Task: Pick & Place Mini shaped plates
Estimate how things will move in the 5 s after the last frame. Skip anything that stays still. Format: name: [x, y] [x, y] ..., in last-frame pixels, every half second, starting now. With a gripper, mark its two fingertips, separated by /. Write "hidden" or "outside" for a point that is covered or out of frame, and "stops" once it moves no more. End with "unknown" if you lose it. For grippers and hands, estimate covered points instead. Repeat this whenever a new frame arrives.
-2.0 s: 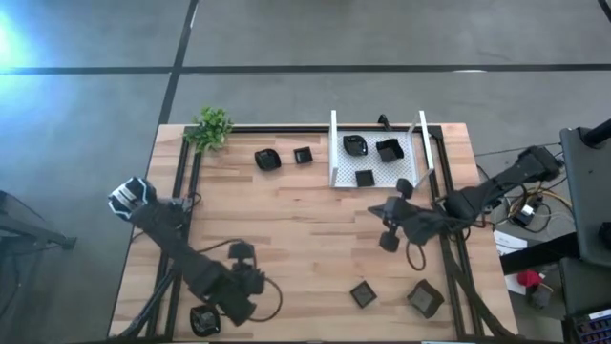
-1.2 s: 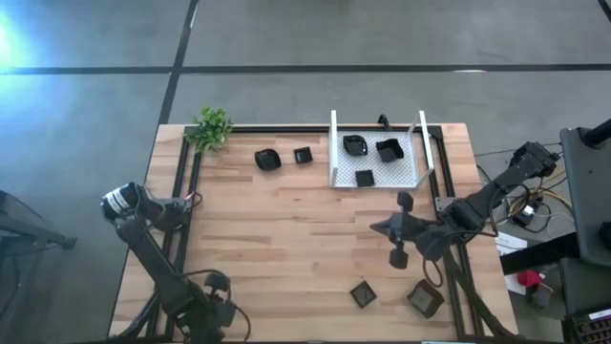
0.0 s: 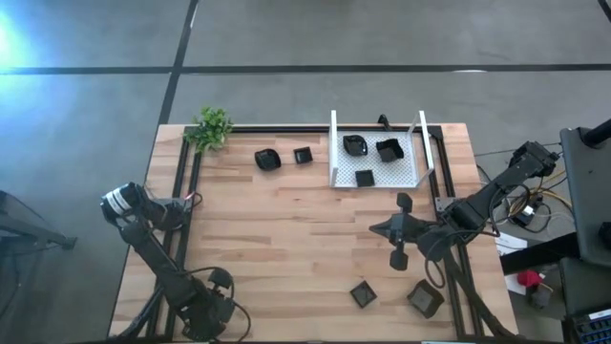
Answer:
black leaf-shaped mini plate: [204, 320] [203, 320] [256, 291] [298, 228] [323, 210] [331, 205] [339, 204] [343, 204] [344, 205] [344, 206] [351, 190]
robot's left gripper: [215, 308]/[212, 313] [214, 313]/[214, 313] [253, 277]/[253, 277] [286, 219]/[286, 219] [309, 204]/[309, 204] [316, 200]/[316, 200] [329, 199]/[329, 199] [329, 200]/[329, 200] [329, 202]/[329, 202] [328, 201]/[331, 205] [319, 203]/[325, 209]
robot's right gripper: [370, 229]/[370, 229] [370, 228]/[370, 228] [370, 219]/[370, 219] [365, 215]/[365, 215] [362, 214]/[362, 214] [358, 216]/[359, 211] [352, 214]/[354, 210] [354, 208]/[355, 204] [355, 204]/[356, 203] [355, 205]/[355, 205] [363, 182]/[364, 182]

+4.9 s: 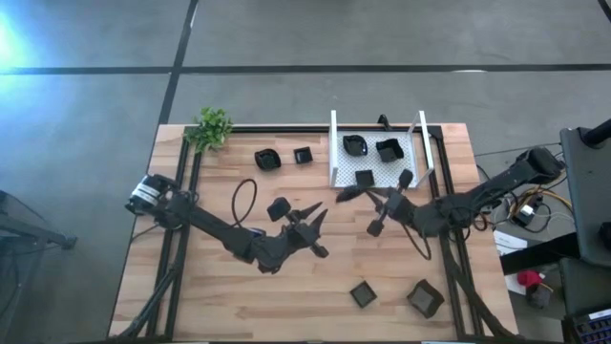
black leaf-shaped mini plate: [349, 194] [360, 161] [362, 150] [359, 144] [355, 144] stops
robot's left gripper: [321, 202]/[325, 208] [316, 208]/[321, 214] [316, 208]/[321, 214] [313, 205]/[318, 211] [312, 203]/[317, 208] [312, 203]/[317, 208] [312, 203]/[317, 208] [309, 201]/[315, 206] [309, 202]/[314, 207] [309, 205]/[314, 210] [314, 215]/[318, 221]
robot's right gripper: [361, 187]/[362, 187] [371, 155]/[372, 155] [378, 141]/[378, 141] [367, 138]/[367, 138] [359, 137]/[359, 137] [360, 137]/[360, 137] [359, 138]/[360, 135] [367, 134]/[369, 131] [372, 145]/[372, 145] [379, 210]/[379, 210] [374, 248]/[374, 248]

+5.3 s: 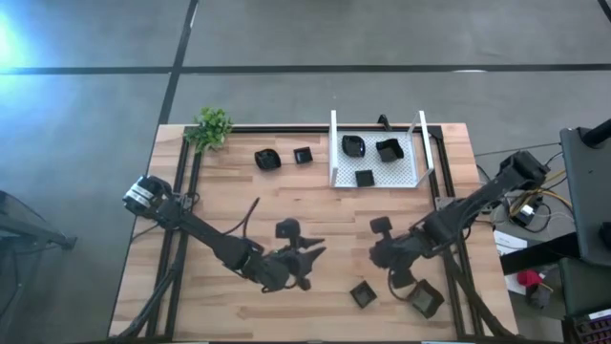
robot's left gripper: [323, 239]/[325, 246] [321, 258]/[320, 266] stops
robot's right gripper: [371, 259]/[371, 259] [364, 272]/[364, 272] [359, 281]/[359, 280] [359, 284]/[359, 284] [362, 288]/[362, 288] [361, 287]/[361, 287] stops

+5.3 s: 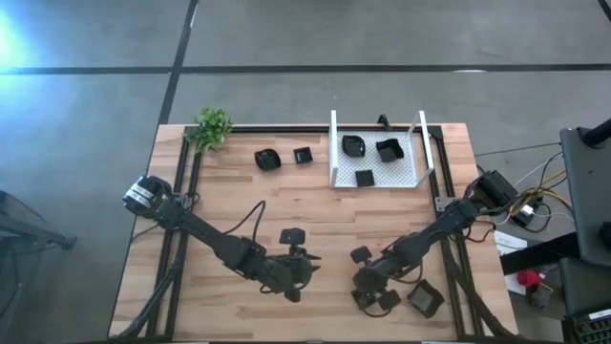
black square mini plate: [364, 297] [363, 297] [363, 252] [367, 198] [366, 182] stops
robot's left gripper: [319, 258]/[319, 265] [319, 258]/[319, 265] [319, 258]/[319, 265] [319, 253]/[320, 261] [320, 239]/[321, 246] [320, 237]/[322, 244] [320, 237]/[322, 244] [320, 237]/[322, 244] [318, 235]/[320, 242] [296, 204]/[298, 211] [279, 184]/[280, 190]
robot's right gripper: [362, 290]/[361, 288] [362, 289]/[362, 289] [364, 245]/[364, 245] [368, 187]/[368, 187] [370, 178]/[370, 178] [365, 172]/[365, 172] [365, 174]/[365, 174] [366, 174]/[366, 172] [368, 168]/[368, 166] [372, 175]/[372, 175] [366, 206]/[366, 206]

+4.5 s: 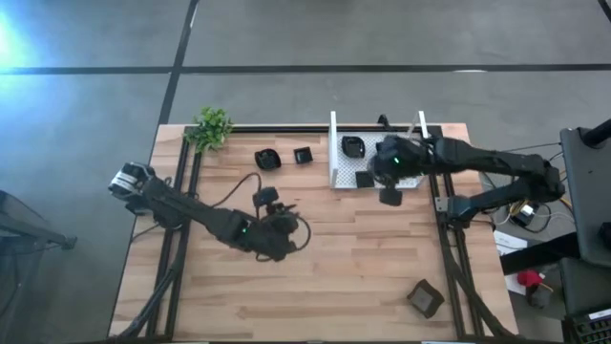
robot's left gripper: [296, 204]/[298, 211] [279, 184]/[280, 190] [266, 168]/[267, 174] [268, 168]/[269, 173] [265, 166]/[267, 171] [263, 166]/[265, 171] [263, 164]/[265, 169] [265, 162]/[267, 167] [268, 164]/[270, 169] [267, 165]/[267, 166] [277, 168]/[277, 168]
robot's right gripper: [372, 175]/[372, 175] [366, 206]/[366, 206] [365, 211]/[365, 211] stops

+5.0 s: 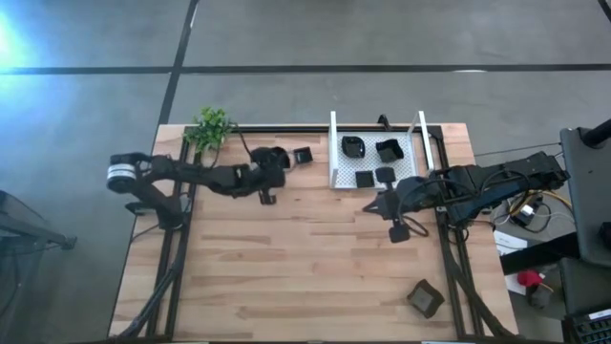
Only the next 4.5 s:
black leaf-shaped mini plate: [277, 159] [298, 189] [299, 201] stops
robot's left gripper: [277, 168]/[277, 168] [295, 200]/[295, 200] [295, 212]/[295, 212] [296, 215]/[296, 215] [295, 211]/[295, 211] stops
robot's right gripper: [364, 211]/[364, 211] [342, 216]/[342, 216] [328, 225]/[328, 225] [314, 224]/[313, 220] [310, 206]/[312, 200] [310, 195]/[312, 190] [311, 193]/[312, 189] stops

